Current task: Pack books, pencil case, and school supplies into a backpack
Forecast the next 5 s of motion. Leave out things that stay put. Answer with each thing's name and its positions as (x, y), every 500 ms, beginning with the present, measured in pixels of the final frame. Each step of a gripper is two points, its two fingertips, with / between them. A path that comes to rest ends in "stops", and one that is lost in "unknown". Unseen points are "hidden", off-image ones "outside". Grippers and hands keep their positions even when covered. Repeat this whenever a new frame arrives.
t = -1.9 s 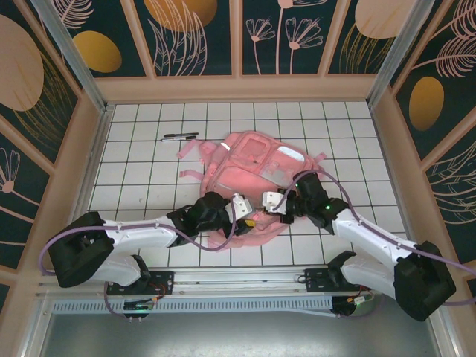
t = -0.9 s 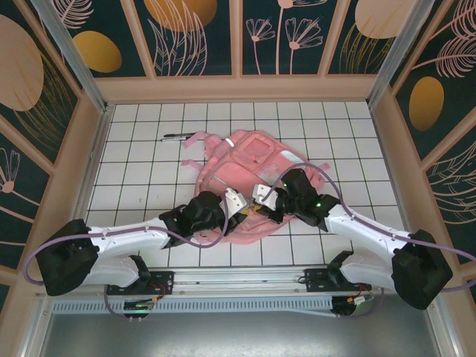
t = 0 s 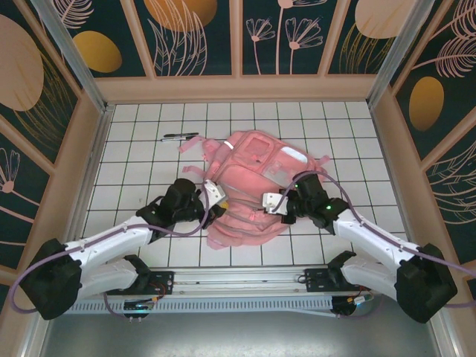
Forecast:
pink backpack: (257, 186) (258, 186) (259, 187) (262, 189) (266, 192) (270, 194) (274, 193) (277, 198) (284, 202) (288, 202) (292, 202)
robot's left gripper: (228, 207)/(228, 207) (247, 208)/(251, 219) (253, 211)/(256, 214) (242, 209)/(242, 209) (244, 210)/(244, 210) (250, 211)/(250, 211) (241, 207)/(241, 207) (253, 210)/(253, 210) (241, 201)/(241, 201) (256, 208)/(256, 208) (257, 201)/(257, 202)
robot's right gripper: (265, 206)/(265, 205) (265, 205)/(265, 204) (263, 206)/(263, 206) (265, 206)/(265, 206) (263, 218)/(266, 196) (262, 210)/(262, 209) (271, 223)/(273, 205) (263, 208)/(263, 207) (276, 216)/(276, 212) (265, 216)/(265, 208) (271, 209)/(271, 207)

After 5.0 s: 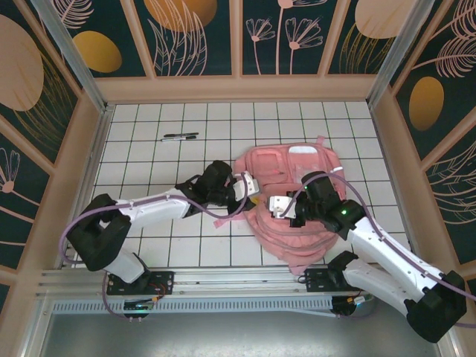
white marker with black cap: (178, 138) (178, 138) (178, 138) (178, 138) (178, 138) (179, 144) (181, 169) (181, 182) (181, 182) (180, 181) (176, 185)
black pen: (181, 135) (181, 135) hidden (181, 135) (181, 135) (179, 141) (173, 167) (173, 178) (173, 178) (173, 176) (173, 174)
robot's left gripper: (257, 201)/(257, 201) (215, 127)/(239, 141) (182, 130)/(206, 127) (172, 114)/(192, 108) (176, 127)/(193, 124) (177, 138)/(192, 134) (168, 168)/(186, 162) (161, 170)/(182, 162) (134, 178)/(152, 166) (125, 184)/(143, 171) (129, 187)/(146, 174)
robot's right gripper: (271, 209)/(271, 207) (267, 196)/(274, 178) (285, 149)/(309, 141) (276, 158)/(290, 152) (269, 161)/(280, 157) (263, 166)/(274, 161) (255, 172)/(265, 166) (212, 206)/(218, 194) (189, 193)/(190, 183) (189, 183)/(191, 176) (188, 186)/(188, 184)

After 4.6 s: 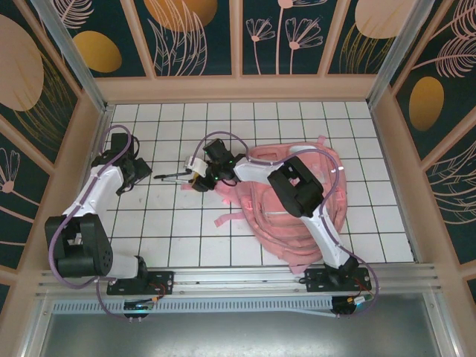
pink backpack: (292, 202) (292, 202) (292, 202) (292, 202) (292, 202) (292, 202) (292, 202) (292, 202) (298, 193) stops
white marker with black cap: (180, 181) (176, 187) (178, 188) (250, 132) (313, 131) (326, 134) (325, 142) (324, 144) (336, 178) (312, 206) (307, 192)
robot's left gripper: (125, 185)/(143, 172) (130, 188)/(147, 174) (136, 188)/(153, 174) (192, 168)/(212, 168) (274, 206)/(282, 234) (285, 205)/(289, 221) (288, 210)/(289, 231) (289, 222)/(289, 227) (296, 192)/(296, 192) (306, 178)/(306, 178) (307, 175)/(307, 175)
robot's right gripper: (191, 185)/(192, 179) (187, 188)/(188, 186) (192, 191)/(193, 189) (257, 151)/(258, 150) (321, 143)/(323, 143) (324, 149)/(326, 149) (323, 158)/(325, 158) (323, 158)/(325, 158) (330, 186)/(331, 187) (313, 202)/(313, 204) (302, 182)/(306, 196)

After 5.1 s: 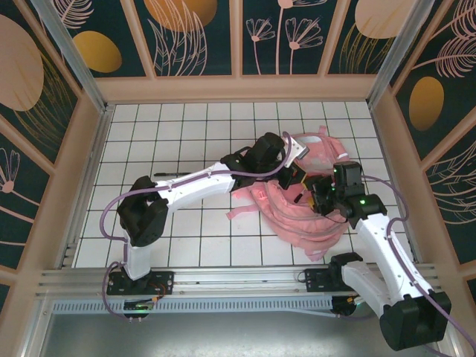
robot's left gripper: (306, 175)/(306, 175) (308, 178)/(308, 178) (308, 176)/(308, 176) (309, 177)/(309, 177) (309, 177)/(309, 177) (308, 178)/(308, 178) (309, 177)/(309, 177) (299, 162)/(305, 166) (198, 140)/(213, 132) (162, 169)/(172, 158) (159, 180)/(165, 172)
robot's right gripper: (301, 183)/(306, 195) (304, 195)/(304, 195) (295, 185)/(295, 185) (303, 179)/(306, 188) (295, 185)/(299, 191) (307, 187)/(307, 187) (304, 175)/(306, 183) (323, 192)/(329, 202) (316, 167)/(328, 173) (297, 157)/(308, 160) (287, 155)/(298, 158)

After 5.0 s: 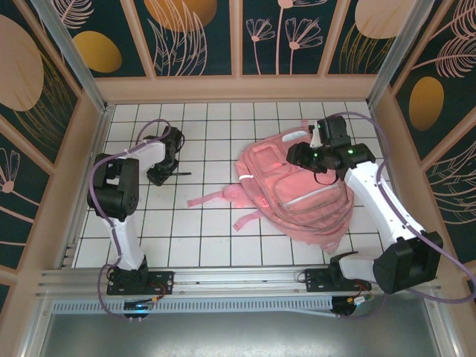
black pen: (173, 174) (174, 181) (182, 183) (201, 188) (223, 185) (308, 153) (355, 158) (356, 163) (351, 173) (344, 180) (321, 179)
robot's left gripper: (159, 180)/(165, 171) (164, 179)/(164, 179) (184, 178)/(184, 178) (205, 181)/(205, 181) (207, 193)/(218, 182) (252, 180)/(271, 183) (296, 195)/(310, 220) (293, 192)/(303, 216) (300, 207)/(300, 207) (305, 179)/(305, 179) (312, 177)/(312, 177)
robot's right gripper: (287, 155)/(298, 158) (271, 157)/(281, 158) (213, 190)/(224, 191) (203, 196)/(209, 199) (211, 199)/(211, 199) (296, 151)/(296, 151) (358, 156)/(358, 156) (349, 162)/(349, 162) (345, 168)/(345, 168) (335, 180)/(335, 180) (311, 179)/(311, 180)

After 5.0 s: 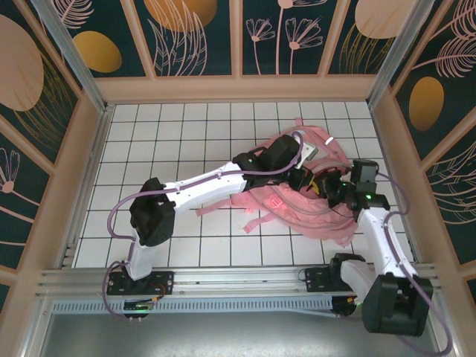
pink backpack: (303, 183) (305, 183) (305, 183) (305, 183) (276, 180) (244, 185) (243, 186) (242, 186) (244, 188) (243, 189) (238, 190)
robot's left gripper: (312, 177)/(312, 177) (313, 174)/(313, 174) (301, 170)/(314, 185) (279, 157)/(295, 168) (242, 183)/(259, 189) (226, 197)/(240, 210) (242, 190)/(246, 211) (249, 194)/(249, 214) (255, 204)/(255, 204) (259, 205)/(259, 205) (255, 202)/(255, 202)
robot's right gripper: (311, 179)/(311, 180) (322, 167)/(326, 181) (348, 181)/(356, 194) (348, 177)/(356, 186) (314, 170)/(318, 172) (262, 156)/(268, 157) (284, 166)/(293, 168) (285, 174)/(293, 177) (275, 196)/(282, 198) (261, 205)/(268, 205) (271, 198)/(271, 198)

